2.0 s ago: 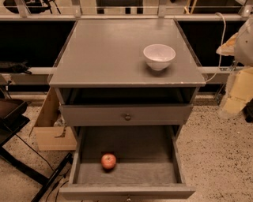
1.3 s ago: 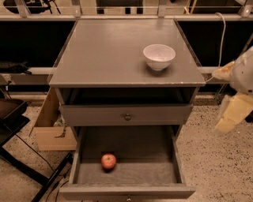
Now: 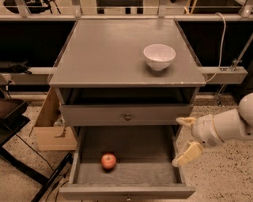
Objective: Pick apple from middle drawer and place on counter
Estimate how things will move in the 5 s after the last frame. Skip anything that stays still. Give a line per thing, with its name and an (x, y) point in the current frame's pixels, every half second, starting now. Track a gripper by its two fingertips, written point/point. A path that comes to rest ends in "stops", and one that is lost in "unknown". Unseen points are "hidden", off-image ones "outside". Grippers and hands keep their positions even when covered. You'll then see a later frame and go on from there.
red apple: (109, 161) (109, 161) (109, 161) (109, 161) (109, 161) (109, 161) (109, 161) (108, 162) (108, 163) (113, 160) (118, 156)
robot gripper: (177, 120)/(174, 164) (159, 125)/(154, 166) (141, 131)/(134, 168) (136, 137)/(129, 172) (130, 142)/(123, 176) (123, 141)/(116, 174) (116, 140)/(111, 174) (112, 145)/(108, 175) (106, 153)/(104, 172) (111, 150)/(109, 169) (116, 146)/(115, 166)

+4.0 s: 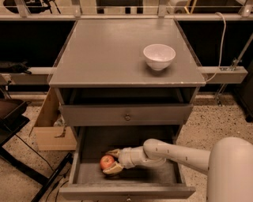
red apple: (108, 163) (113, 160) (118, 156) (125, 149) (136, 124) (142, 89) (140, 54) (132, 46) (113, 27) (104, 25) (104, 32)
robot gripper: (106, 153)/(104, 172) (111, 150)/(109, 169) (116, 146)/(115, 166) (122, 138)/(122, 158) (132, 113)/(132, 135) (137, 77)/(137, 98) (136, 43)/(134, 62) (129, 35)/(125, 53) (112, 19)/(105, 31) (103, 17)/(95, 27) (104, 24)/(95, 33)

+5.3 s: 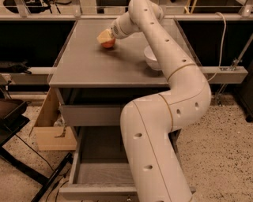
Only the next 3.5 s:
robot gripper: (107, 31)/(98, 39) (106, 31)/(97, 39) (105, 31)/(97, 39) (106, 30)/(95, 40) (109, 27)/(93, 43) (111, 22)/(91, 41) (118, 10)/(96, 29) (124, 2)/(102, 20)

